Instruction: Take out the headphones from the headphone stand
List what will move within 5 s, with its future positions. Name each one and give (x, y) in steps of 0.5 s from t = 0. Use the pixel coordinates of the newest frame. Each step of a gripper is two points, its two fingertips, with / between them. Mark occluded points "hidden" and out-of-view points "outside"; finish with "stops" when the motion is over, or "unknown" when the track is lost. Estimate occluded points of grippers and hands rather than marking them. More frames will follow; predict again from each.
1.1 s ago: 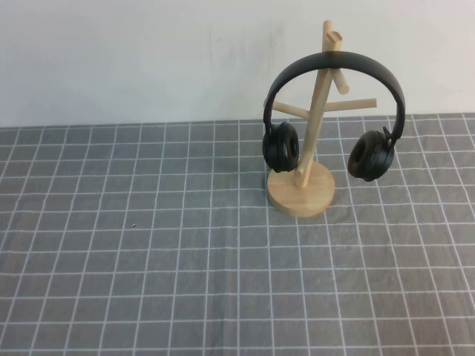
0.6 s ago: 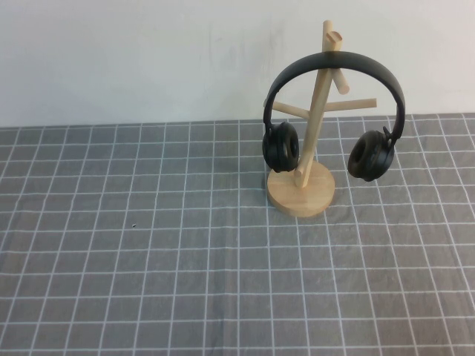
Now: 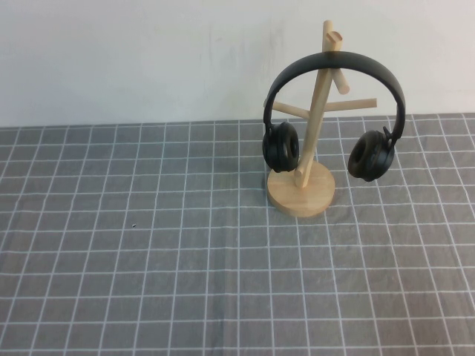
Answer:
black headphones: (334, 116) (334, 116) (334, 116) (334, 116) (334, 116) (334, 116) (334, 116) (322, 108) (424, 129) (346, 287) (338, 271)
robot's right gripper: outside outside outside outside outside (413, 78)/(456, 53) (386, 64)/(426, 41) (406, 23)/(406, 23) outside (322, 216)/(322, 216) (361, 214)/(361, 214)

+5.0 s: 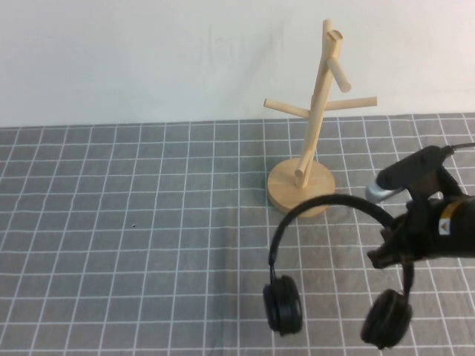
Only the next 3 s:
black headphones: (338, 271) (336, 300) stops
robot's right gripper: (361, 214)/(361, 214) (342, 253)/(357, 246) (357, 185)/(387, 172) (450, 205)/(451, 205) (460, 207)/(460, 206) outside outside

